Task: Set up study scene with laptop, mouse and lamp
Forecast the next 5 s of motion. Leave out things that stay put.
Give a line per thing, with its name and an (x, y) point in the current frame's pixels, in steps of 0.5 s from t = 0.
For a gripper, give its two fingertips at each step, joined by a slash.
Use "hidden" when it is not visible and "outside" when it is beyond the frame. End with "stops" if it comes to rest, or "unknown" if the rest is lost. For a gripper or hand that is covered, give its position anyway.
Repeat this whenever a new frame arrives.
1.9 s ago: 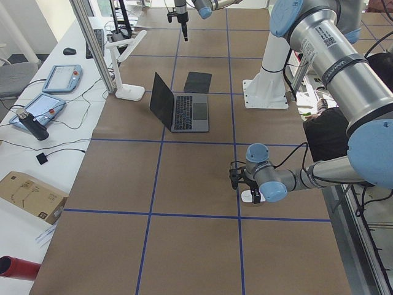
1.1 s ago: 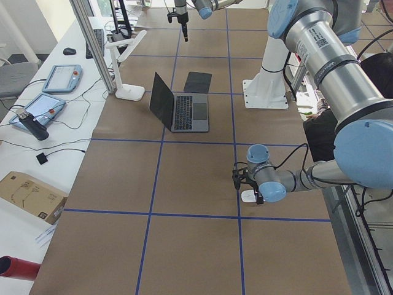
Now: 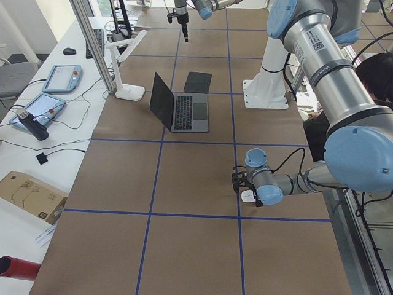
white computer mouse: (253, 196) (254, 191) (255, 186) (246, 161) (233, 134) (218, 107) (203, 81) (196, 74) (196, 76) (198, 77) (200, 79)
robot's left gripper: (257, 205)/(254, 188) (258, 203)/(256, 192) (259, 195)/(257, 184) (253, 169)/(250, 159) (234, 131)/(232, 123) (219, 96)/(217, 90) (205, 82)/(204, 76) (198, 78)/(197, 73) (198, 81)/(198, 76) (200, 82)/(200, 77) (203, 84)/(202, 79)

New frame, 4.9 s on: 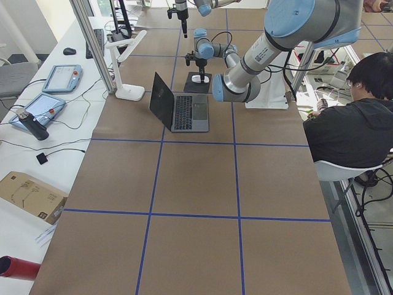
robot's left gripper: (203, 84)/(202, 79) (203, 83)/(202, 76) (200, 80)/(199, 72) (205, 97)/(204, 87) (193, 126)/(195, 115) (170, 168)/(175, 153) (161, 217)/(166, 195) (162, 229)/(165, 206) (160, 221)/(163, 198) stops
robot's right gripper: (187, 38)/(187, 33) (187, 39)/(187, 33) (186, 36)/(186, 31) (190, 26)/(189, 21) (192, 19)/(192, 14) (193, 15)/(194, 10) (195, 13)/(196, 7) (196, 12)/(197, 7) (197, 12)/(199, 7) (198, 10)/(199, 5) (197, 8)/(199, 3)

